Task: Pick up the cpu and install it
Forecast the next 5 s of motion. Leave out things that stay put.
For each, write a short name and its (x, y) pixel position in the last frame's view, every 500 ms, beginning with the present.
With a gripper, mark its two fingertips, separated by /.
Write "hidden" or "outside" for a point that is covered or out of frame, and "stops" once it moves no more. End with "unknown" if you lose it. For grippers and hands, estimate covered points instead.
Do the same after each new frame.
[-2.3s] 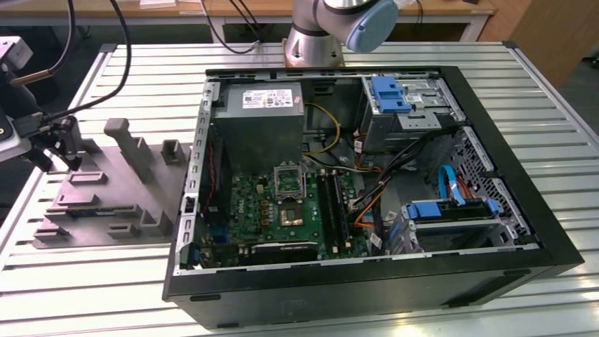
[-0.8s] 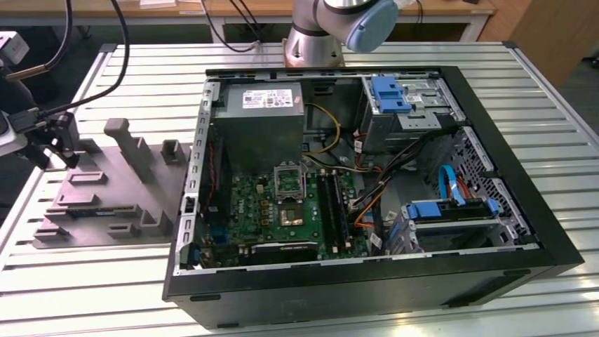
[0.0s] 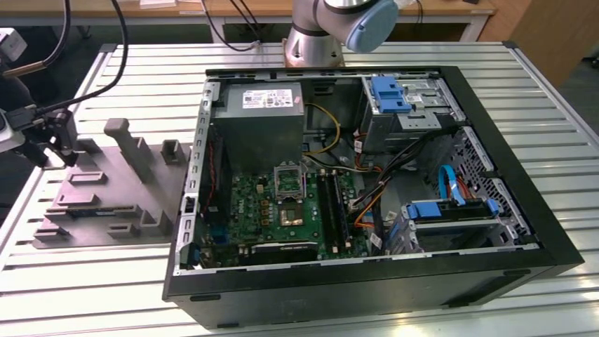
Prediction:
gripper: (77, 171)/(53, 173) (76, 170)/(52, 172) (76, 169)/(51, 171) (75, 169)/(51, 171) (75, 169)/(51, 171) (75, 168)/(50, 170) (74, 167)/(49, 169) (74, 167)/(49, 169) (70, 163)/(45, 165) stops

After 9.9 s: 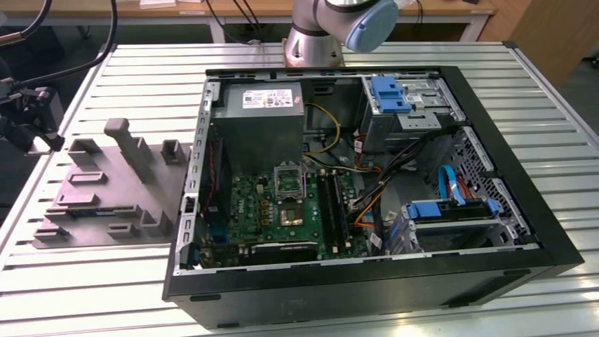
small square CPU chip: (39, 152) (37, 150) (36, 149) (36, 149) (35, 148) (33, 147) (32, 146) (31, 145) stops
gripper: (63, 156)/(38, 158) (62, 155)/(36, 157) (61, 154)/(35, 155) (60, 153)/(34, 155) (59, 152)/(33, 154) (58, 150)/(31, 152) (57, 149)/(31, 151) (56, 149)/(29, 150) stops

